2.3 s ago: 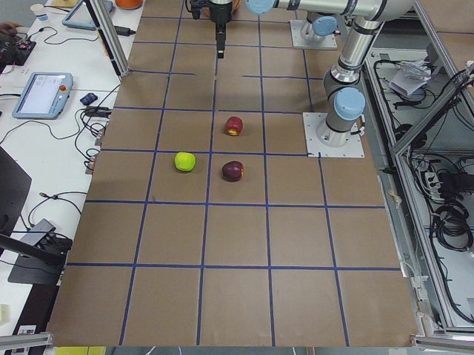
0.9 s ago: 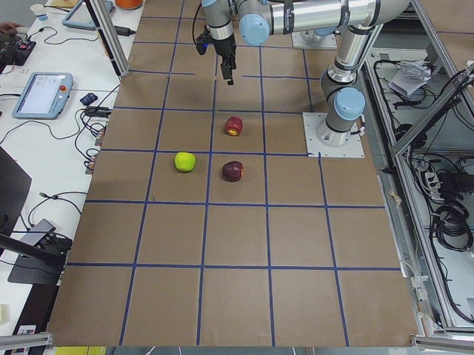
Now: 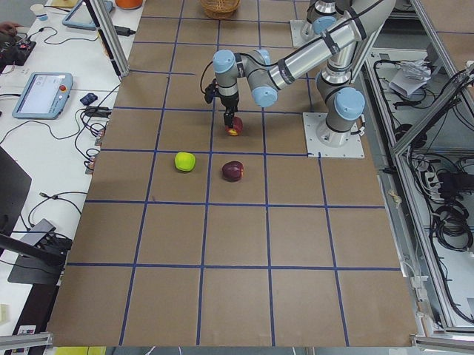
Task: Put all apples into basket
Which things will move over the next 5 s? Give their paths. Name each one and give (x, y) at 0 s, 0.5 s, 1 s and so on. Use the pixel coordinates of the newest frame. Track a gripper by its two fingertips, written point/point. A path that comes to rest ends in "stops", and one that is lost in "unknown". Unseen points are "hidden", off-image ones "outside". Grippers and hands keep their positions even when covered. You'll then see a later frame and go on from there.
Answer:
red and yellow apple: (234, 126) (228, 113) (222, 100) (215, 87) (213, 77) (210, 70) (206, 70) (206, 70) (206, 70) (206, 68) (203, 57)
dark red apple: (233, 171) (233, 171) (233, 171) (233, 171) (233, 171) (233, 171) (233, 171) (233, 171) (233, 171) (232, 169) (229, 156)
robot's left gripper: (231, 128)/(235, 113) (234, 132)/(238, 117) (228, 127)/(230, 116) (217, 92)/(215, 81) (212, 74)/(210, 63) (210, 73)/(208, 58) (206, 78)/(204, 63) (218, 123)/(219, 108) (233, 168)/(232, 150) (233, 178)/(233, 160) (234, 180)/(234, 162)
robot's right gripper: outside outside outside outside outside outside outside (209, 31)/(210, 20) (211, 60)/(212, 49) (208, 70)/(209, 59) (205, 74)/(206, 64)

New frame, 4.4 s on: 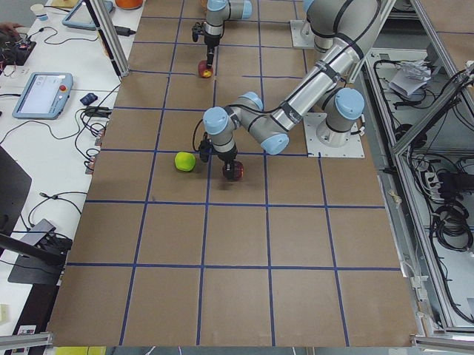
red and yellow apple: (206, 70) (204, 59) (201, 48) (199, 36) (200, 5) hidden hidden hidden hidden hidden hidden
dark red apple: (233, 171) (229, 158) (226, 144) (222, 130) (216, 89) (213, 82) (210, 75) (207, 69) stops
robot's left gripper: (234, 178)/(233, 159) (234, 180)/(234, 162) (232, 175)/(233, 159) (224, 138)/(223, 124) (218, 97)/(216, 85) (210, 76)/(207, 65) (209, 72)/(205, 59) (192, 78)/(189, 62) (192, 125)/(194, 107) (186, 157)/(194, 138) (184, 167)/(192, 148)
robot's right gripper: (209, 69)/(209, 58) (206, 73)/(206, 63) (203, 70)/(203, 63) (198, 39)/(200, 32) (199, 9)/(201, 3) outside outside outside outside outside (205, 19)/(208, 11)

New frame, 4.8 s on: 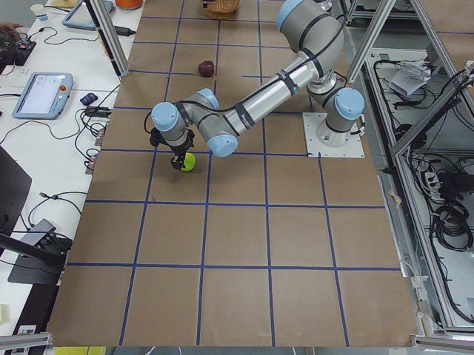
dark red apple: (207, 69) (207, 69) (207, 69) (207, 69) hidden hidden hidden (203, 10) hidden hidden hidden
green apple: (185, 161) (185, 161) (185, 161) (184, 158) (182, 115) (190, 99) (198, 84) (205, 73) stops
robot's left gripper: (184, 166)/(192, 147) (185, 169)/(191, 150) (184, 171)/(190, 153) (184, 166)/(188, 151) (185, 125)/(184, 110) (196, 83)/(193, 71) (205, 80)/(202, 68) (210, 78)/(207, 67) (210, 75)/(208, 64) (198, 73)/(197, 58) (205, 69)/(206, 54)
robot's right gripper: (205, 8)/(206, 0) (207, 40)/(210, 32) (204, 60)/(208, 52) (205, 71)/(209, 63) (206, 74)/(210, 66) (205, 70)/(208, 63) (202, 40)/(205, 33) (205, 7)/(206, 0) outside outside outside

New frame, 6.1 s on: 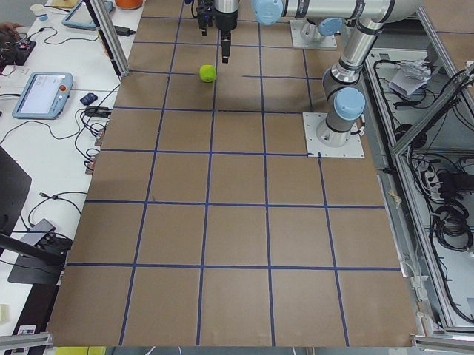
green apple: (208, 73) (208, 73) (208, 73) (208, 73) (207, 67) (205, 44) hidden hidden hidden hidden hidden
robot's right gripper: (205, 36)/(210, 28) (201, 60)/(207, 51) (203, 74)/(209, 64) (204, 80)/(209, 70) (205, 77)/(208, 69) (202, 44)/(205, 36) (209, 11)/(210, 5) outside outside outside outside

